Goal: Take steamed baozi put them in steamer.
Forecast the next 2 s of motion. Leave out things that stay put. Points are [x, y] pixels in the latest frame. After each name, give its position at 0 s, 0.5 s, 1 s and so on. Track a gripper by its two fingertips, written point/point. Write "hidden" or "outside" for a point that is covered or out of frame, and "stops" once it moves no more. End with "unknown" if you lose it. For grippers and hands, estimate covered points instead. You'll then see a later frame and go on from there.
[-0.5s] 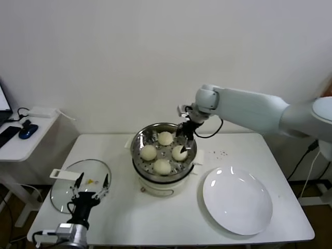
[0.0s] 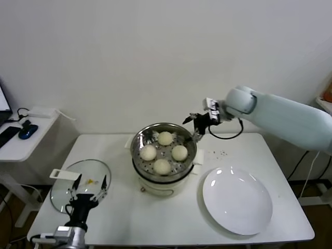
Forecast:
robot's right gripper: [183, 125]/[185, 143] [198, 114]/[190, 131] [220, 119]/[203, 130] [234, 149]/[215, 155] [238, 170]/[218, 174]

